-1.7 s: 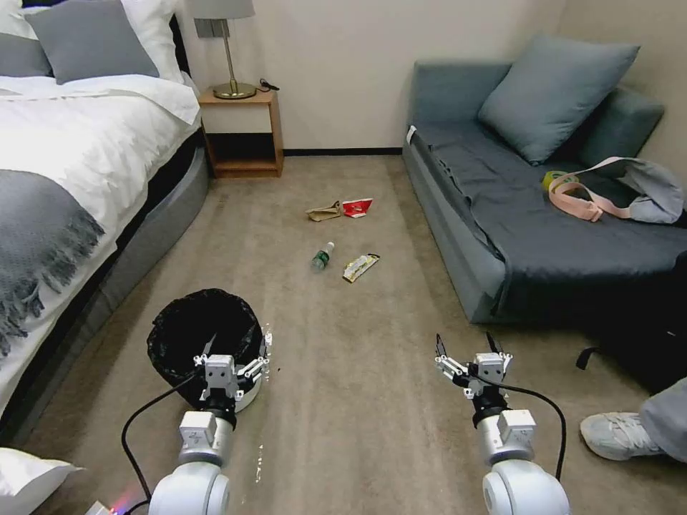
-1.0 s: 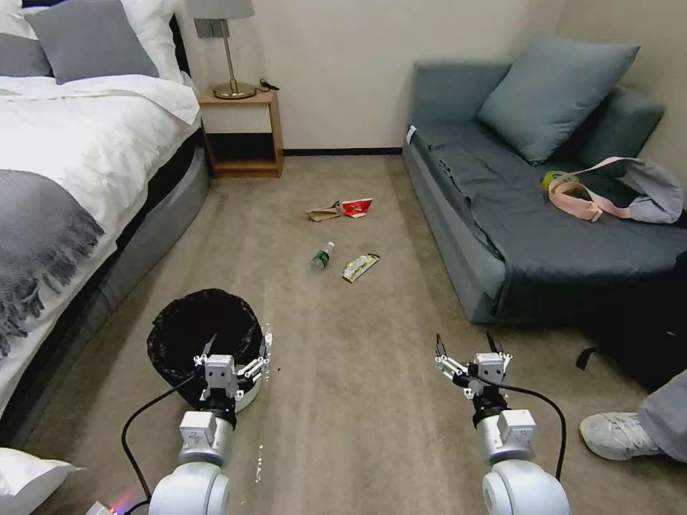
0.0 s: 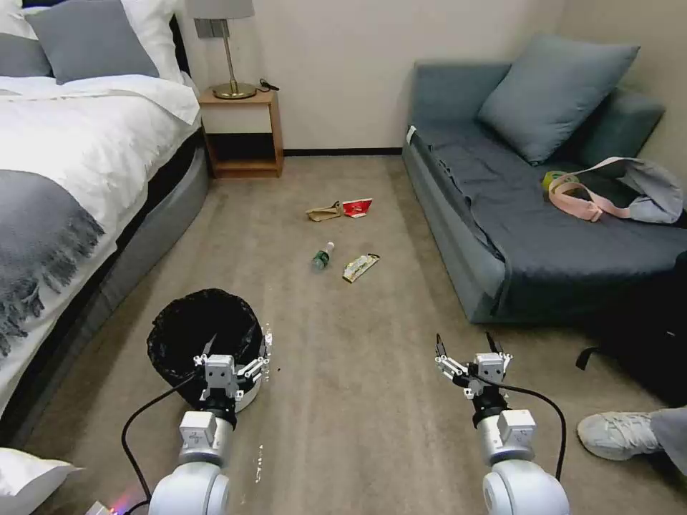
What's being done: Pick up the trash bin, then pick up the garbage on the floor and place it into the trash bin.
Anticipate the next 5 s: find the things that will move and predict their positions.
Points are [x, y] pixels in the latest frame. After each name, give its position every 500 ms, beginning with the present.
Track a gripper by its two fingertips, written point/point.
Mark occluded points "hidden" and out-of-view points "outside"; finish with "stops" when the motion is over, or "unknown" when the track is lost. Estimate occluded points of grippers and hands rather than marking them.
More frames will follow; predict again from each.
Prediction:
robot's left gripper: [216, 340]/[265, 342] [216, 340]/[265, 342] [162, 322]/[213, 314] [106, 295]/[162, 280] [105, 303]/[161, 289] [91, 317]/[145, 301] [115, 333]/[163, 317] [134, 355]/[178, 340] [145, 358]/[180, 347] [155, 356]/[167, 353] [141, 351]/[146, 350]
robot's right gripper: [488, 337]/[439, 339] [488, 337]/[439, 339] [505, 326]/[456, 323] [509, 315]/[462, 309] [504, 313]/[458, 309] [468, 326]/[426, 328] [454, 330]/[413, 332] [447, 332]/[407, 335] [437, 333]/[397, 337] [425, 332]/[386, 336] [421, 335]/[382, 339]

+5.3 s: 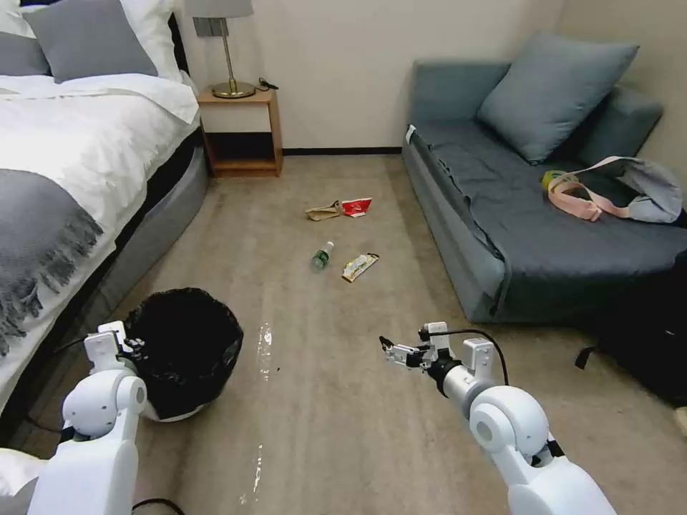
trash bin with black liner: [181, 354] [156, 345] [150, 354] [150, 356] [152, 356] [152, 352] stops
yellow and white wrapper: [361, 267] [361, 267] [361, 267] [361, 267] [360, 272] [361, 280] [362, 291] [363, 304] [363, 324] [364, 347] [365, 374]
plastic bottle with green label: [322, 257] [322, 257] [322, 257] [322, 257] [321, 262] [320, 270] [320, 281] [319, 293] [317, 311] [315, 333] [314, 359]
red and white wrapper: [356, 207] [356, 207] [356, 207] [356, 207] [355, 210] [356, 216] [357, 223] [358, 231] [358, 243] [359, 256] [359, 273]
robot's left gripper: [129, 342]/[132, 341] [96, 328]/[99, 327] [86, 336]/[89, 335] [88, 337]/[91, 337] [91, 338]/[94, 337] [91, 334]/[94, 333] stops
robot's right gripper: [421, 336]/[382, 340] [418, 332]/[378, 335] [418, 332]/[379, 333] [422, 333]/[383, 334] [420, 337]/[381, 339] [417, 339]/[378, 341] [415, 341]/[376, 343] [415, 343]/[376, 345] [415, 346]/[376, 348] [415, 350]/[375, 353] [411, 356]/[372, 362]

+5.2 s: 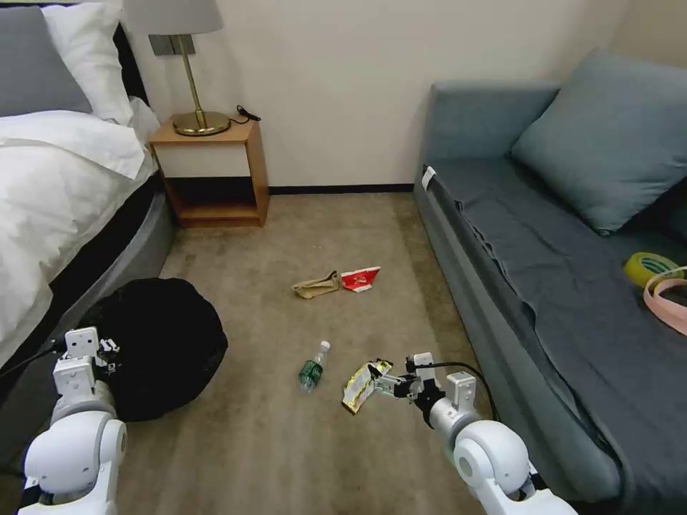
trash bin with black liner: [152, 350] [161, 344] [170, 342] [175, 349] [175, 350] [176, 349] [180, 347] [180, 346] [180, 346] [182, 349] [195, 348]
yellow and white wrapper: [366, 385] [368, 414] [369, 438] [369, 437] [369, 437] [369, 435] [368, 434] [367, 429] [366, 418] [370, 389] [360, 343]
plastic bottle with green label: [313, 369] [312, 397] [310, 418] stops
red and white wrapper: [360, 279] [361, 295] [362, 308] stops
robot's left gripper: [95, 333]/[97, 332] [103, 326]/[106, 325] [115, 325]/[117, 324] [124, 331]/[127, 330] [119, 333]/[122, 333] [124, 333]/[127, 333] [127, 330]/[129, 330] [127, 328]/[129, 328] [128, 328]/[130, 328] [128, 331]/[131, 330] [139, 329]/[142, 329]
robot's right gripper: [410, 359]/[371, 366] [412, 366]/[374, 376] [414, 373]/[378, 387] [410, 386]/[380, 405] [389, 394]/[361, 414] [395, 399]/[368, 419] [399, 403]/[372, 423] [390, 409]/[375, 420] [384, 411]/[383, 411] [385, 391]/[385, 391] [391, 335]/[391, 335]

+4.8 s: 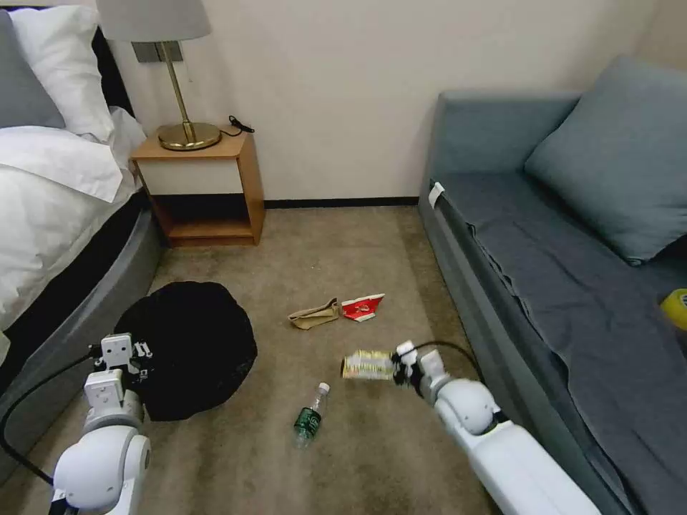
trash bin with black liner: [185, 351] [211, 344] [242, 337] [246, 334] [237, 335] [202, 334] [181, 339] [173, 347] [170, 351] stops
yellow and white wrapper: [374, 366] [339, 308] [276, 299] [249, 325] [223, 350] [190, 353] [172, 359] [163, 367] stops
robot's left gripper: [133, 333]/[135, 332] [163, 323]/[165, 323] [194, 314]/[196, 314] [202, 311]/[204, 311] [199, 312]/[201, 312] [148, 311]/[151, 311] [134, 317]/[136, 317] [123, 326]/[125, 326] [120, 328]/[123, 327] stops
robot's right gripper: [392, 360]/[392, 360] [364, 303]/[364, 303] [303, 293]/[303, 293] [276, 313]/[276, 313] [290, 317]/[269, 326] [348, 326]/[314, 342] [359, 382]/[325, 397] [340, 397]/[307, 414] [334, 402]/[301, 419] [333, 411]/[301, 430] [329, 417]/[314, 427]

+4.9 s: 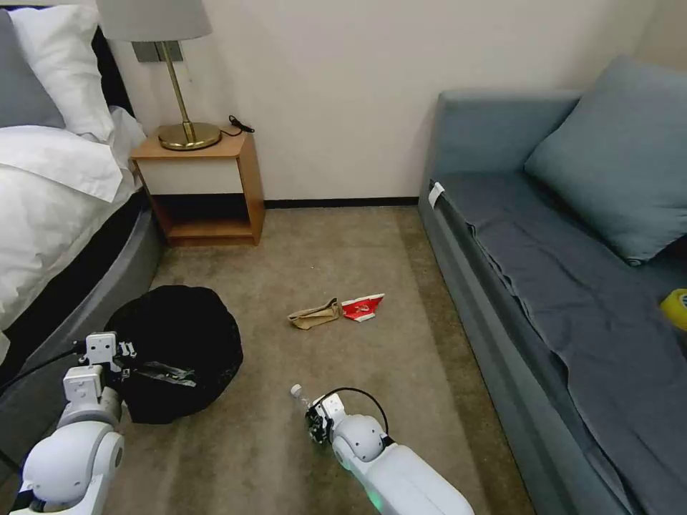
trash bin with black liner: [173, 354] [175, 350] [184, 348] [203, 348] [207, 347] [207, 347] [207, 347] [192, 350] [179, 355] [173, 360] [173, 362]
yellow and white wrapper: [163, 373] [167, 367] [177, 364] [197, 365] [199, 366] [197, 367] [195, 368] [180, 373] [166, 378] [161, 383] [161, 384]
plastic bottle with green label: [312, 417] [322, 372] [304, 335] [245, 308] [227, 323] [220, 349] [213, 376] [196, 379] [183, 383] [178, 387] [177, 388]
robot's left gripper: [121, 333]/[123, 332] [121, 331]/[123, 331] [123, 332]/[125, 332] [145, 328]/[147, 328] [155, 323]/[158, 323] [153, 326]/[156, 326] [150, 328]/[152, 327] [134, 331]/[137, 331] [121, 338]/[123, 337] [117, 344]/[120, 344] [115, 345]/[118, 345]
robot's right gripper: [330, 416]/[312, 428] [326, 399]/[319, 403] [333, 322]/[325, 325] [253, 309]/[244, 313] [233, 339]/[224, 344] [251, 337]/[226, 352] [271, 327]/[231, 350] [363, 322]/[329, 331] [384, 342]/[351, 349] [386, 347]/[352, 353] [387, 349]/[354, 355]

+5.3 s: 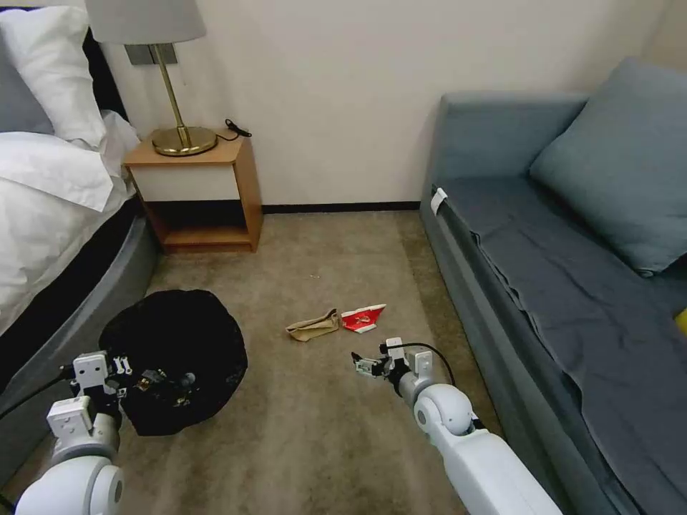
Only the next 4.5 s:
trash bin with black liner: [173, 362] [173, 361] [172, 360] [175, 358] [178, 356] [180, 354] [182, 354] [185, 357] [187, 359] [186, 362]
red and white wrapper: [363, 318] [364, 329] [365, 344] [366, 362] [367, 379] [368, 397] [369, 411] [369, 412] [369, 412] [366, 404]
robot's left gripper: [116, 346]/[119, 345] [118, 346]/[120, 346] [116, 343]/[119, 342] [120, 341]/[122, 340] [119, 339]/[121, 339] [124, 336]/[127, 336] [131, 336]/[134, 336] [135, 338]/[137, 338] [139, 341]/[141, 341] [137, 344]/[139, 344]
robot's right gripper: [387, 349]/[353, 355] [385, 350]/[352, 356] [380, 353]/[347, 361] [375, 348]/[343, 358] [369, 343]/[337, 357] [376, 332]/[348, 351] [385, 350]/[365, 380] [369, 372]/[358, 410] [376, 387]/[370, 424] [371, 393]/[366, 415]

